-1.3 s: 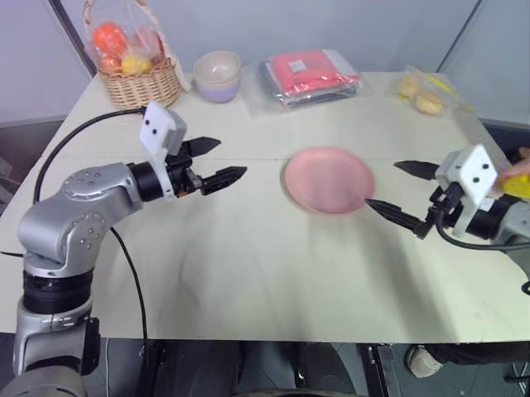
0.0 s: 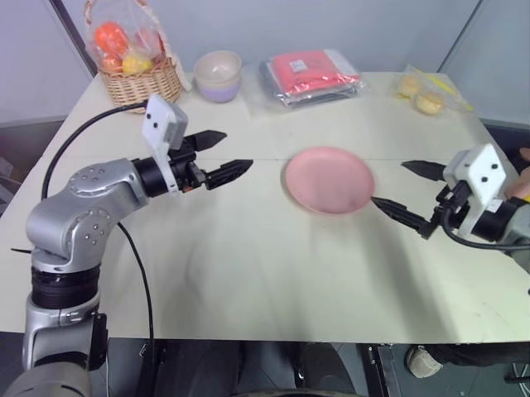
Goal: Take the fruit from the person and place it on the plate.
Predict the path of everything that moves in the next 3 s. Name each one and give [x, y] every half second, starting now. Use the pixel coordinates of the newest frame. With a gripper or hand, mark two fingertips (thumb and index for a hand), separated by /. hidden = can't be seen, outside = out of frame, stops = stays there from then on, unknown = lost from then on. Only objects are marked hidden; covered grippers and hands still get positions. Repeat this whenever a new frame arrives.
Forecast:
yellow banana: [528, 199] [422, 139] [341, 105] [342, 100] [343, 95] [336, 110] [322, 153]
right gripper: [401, 164]/[371, 198] [402, 157]/[371, 192] [397, 133]/[363, 167] [377, 125]/[347, 148] [356, 117]/[332, 130] [342, 127]/[321, 137] [329, 163]/[311, 173]
person's hand: [508, 197]/[505, 192] [417, 123]/[408, 123] [345, 80]/[332, 81] [346, 77]/[333, 76] [347, 73]/[334, 71] [381, 91]/[372, 97] [469, 162]/[471, 170]

